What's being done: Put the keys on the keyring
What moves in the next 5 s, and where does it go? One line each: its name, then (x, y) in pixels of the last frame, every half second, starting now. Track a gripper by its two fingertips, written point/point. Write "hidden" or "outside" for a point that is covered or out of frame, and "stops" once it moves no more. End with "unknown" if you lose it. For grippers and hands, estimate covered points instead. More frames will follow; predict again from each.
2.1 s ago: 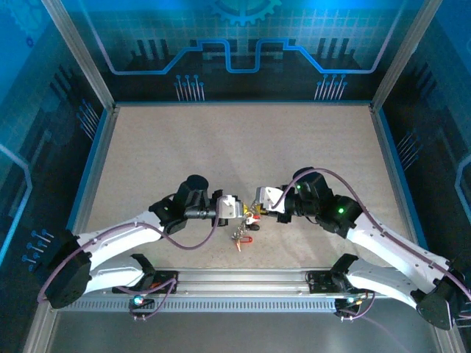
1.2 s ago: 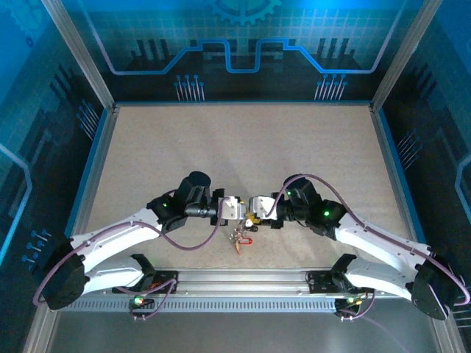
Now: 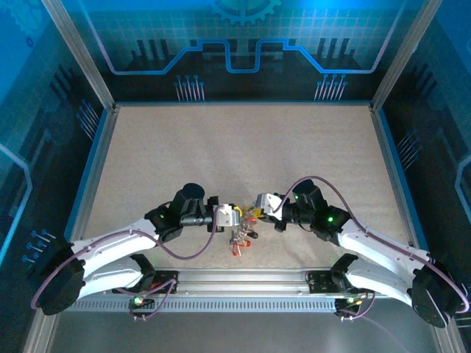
robot's left gripper: (241, 213)/(241, 213) (245, 203)/(246, 213) (249, 212)/(249, 215) (250, 212)/(250, 213) (249, 208)/(249, 209) stops
robot's right gripper: (254, 212)/(255, 211) (254, 215)/(254, 215) (253, 216)/(253, 215) (253, 220)/(253, 210) (256, 208)/(257, 202) (253, 211)/(254, 206) stops

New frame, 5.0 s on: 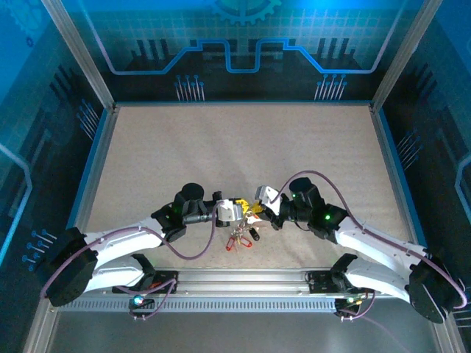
metal keyring disc with tagged keys: (244, 222) (248, 219) (247, 219) (242, 218) (242, 218) (243, 218) (244, 218) (244, 218) (244, 217) (244, 216) (247, 212)
robot's left gripper: (248, 205)/(248, 206) (243, 204)/(244, 210) (244, 202)/(246, 213) (243, 199)/(247, 212) (248, 199)/(253, 214) (252, 200)/(256, 216) (255, 202)/(258, 211) (253, 202)/(255, 208) (252, 203)/(252, 204) (250, 202)/(251, 203) (250, 193)/(251, 193)
robot's right gripper: (253, 208)/(253, 208) (257, 209)/(257, 209) (257, 209)/(257, 208) (257, 210)/(257, 210) (257, 208)/(257, 208) (258, 208)/(258, 208) (258, 208)/(258, 208) (258, 208)/(258, 208) (259, 208)/(259, 208) (260, 208)/(260, 208) (259, 208)/(261, 201)

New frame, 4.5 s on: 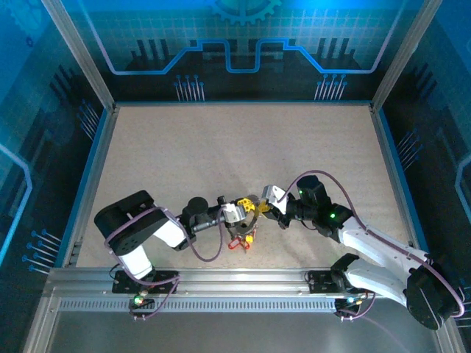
metal keyring disc with tagged keys: (244, 216) (247, 212) (250, 208) (253, 202) (257, 196) (260, 194) (266, 204) (271, 201) (269, 196) (258, 190) (248, 189)
robot's left gripper: (250, 202)/(251, 203) (250, 193)/(251, 193) (246, 186)/(246, 186) (238, 191)/(238, 192) (243, 190)/(243, 190) (256, 179)/(256, 180) (261, 183)/(260, 184) (266, 183)/(266, 184) (264, 178)/(263, 178) (252, 169)/(252, 170) (240, 165)/(239, 166)
robot's right gripper: (260, 208)/(260, 208) (259, 209)/(261, 201) (263, 201)/(267, 190) (262, 201)/(265, 190) (267, 196)/(273, 184) (288, 183)/(303, 171) (284, 188)/(298, 175) (290, 185)/(305, 173) stops

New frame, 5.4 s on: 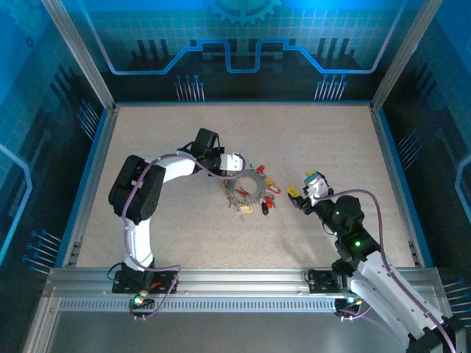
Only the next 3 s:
robot's left gripper: (232, 164)/(232, 165) (224, 139)/(228, 153) (181, 142)/(205, 157) (172, 172)/(195, 184) (160, 169)/(184, 173) (158, 163)/(182, 165) (158, 164)/(182, 166)
robot's right gripper: (290, 185)/(306, 173) (292, 184)/(307, 173) (302, 181)/(330, 172) (302, 187)/(329, 180) (295, 176)/(319, 166) (303, 161)/(328, 156) (302, 164)/(327, 159)

